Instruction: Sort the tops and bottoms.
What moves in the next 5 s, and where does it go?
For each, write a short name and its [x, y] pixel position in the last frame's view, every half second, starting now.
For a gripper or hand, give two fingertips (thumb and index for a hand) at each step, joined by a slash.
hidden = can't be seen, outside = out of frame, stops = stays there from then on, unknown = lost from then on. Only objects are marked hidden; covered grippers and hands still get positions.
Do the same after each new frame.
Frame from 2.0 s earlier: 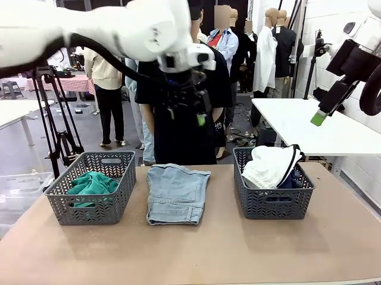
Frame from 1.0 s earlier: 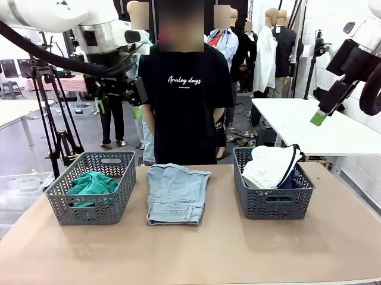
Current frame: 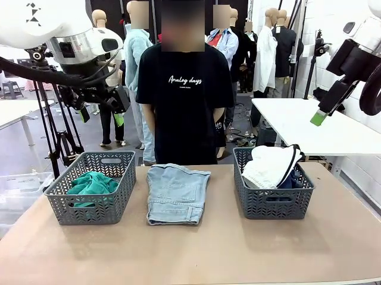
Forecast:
robot's right gripper: [326, 115]/[315, 124] [326, 115]/[315, 124] [298, 121]/[286, 129] [249, 131]/[237, 137] [242, 147]/[230, 153] [242, 143]/[228, 149] [213, 146]/[196, 156] [201, 156]/[185, 167] [201, 156]/[185, 167] [193, 165]/[171, 171] [203, 175]/[179, 177]

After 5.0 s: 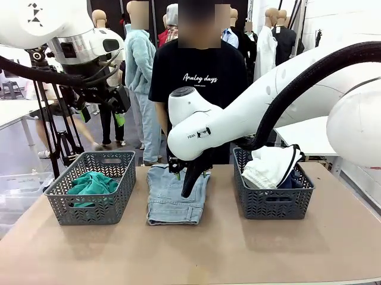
light blue denim shorts: [177, 195] [177, 195] [177, 195] [177, 195] [177, 195] [177, 195] [177, 195] [177, 195] [177, 195] [184, 189] [191, 181]
robot's right gripper: [203, 175]/[179, 177] [202, 176]/[178, 177] [193, 175]/[171, 168] [189, 182]/[168, 177] [191, 184]/[170, 182] [192, 189]/[172, 186] [189, 190]/[178, 188] [184, 190]/[183, 190] [184, 188]/[183, 188] [191, 157]/[191, 157] [194, 153]/[194, 153]

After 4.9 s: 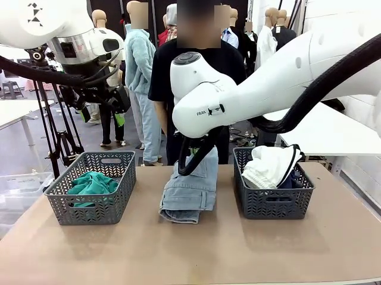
light blue denim shorts: [191, 186] [191, 163] [192, 140] [196, 131] [196, 132] [196, 133] [197, 133] [198, 133] [196, 133] [198, 126] [242, 89]
hand on the right: outside outside outside [222, 164]/[224, 169] [225, 164]/[228, 168] [261, 144]/[265, 147] [275, 102]/[280, 106] [270, 101]/[276, 112] [268, 104]/[274, 116] [270, 104]/[276, 116] [280, 100]/[283, 112]
robot's right gripper: [194, 152]/[193, 152] [193, 143]/[193, 142] [196, 88]/[195, 88] [195, 83]/[194, 83] [195, 83]/[194, 83] [195, 83]/[194, 83] [195, 83]/[194, 83] [195, 83]/[194, 83] [195, 83]/[194, 83] [198, 74]/[198, 74] [243, 31]/[242, 30]

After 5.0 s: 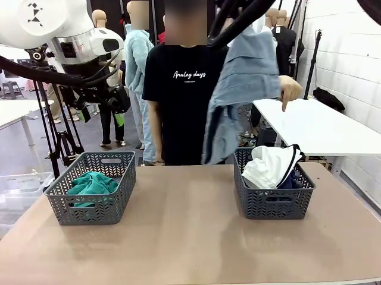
light blue denim shorts: [242, 89] [280, 104] [285, 104] [289, 120] [283, 142] [277, 160] [278, 161] [279, 166] [277, 166] stops
hand on the right: [280, 100]/[283, 112] [237, 148]/[241, 153] [226, 154]/[228, 158] outside outside outside outside outside outside outside outside
robot's right gripper: [243, 31]/[242, 30] [292, 47]/[291, 47] [291, 48]/[290, 47] [296, 65]/[295, 65] [285, 104]/[284, 103] [274, 126]/[274, 126] [276, 130]/[275, 130] [271, 157]/[271, 157] [265, 173]/[264, 173] [262, 158]/[262, 158] [266, 156]/[262, 156]

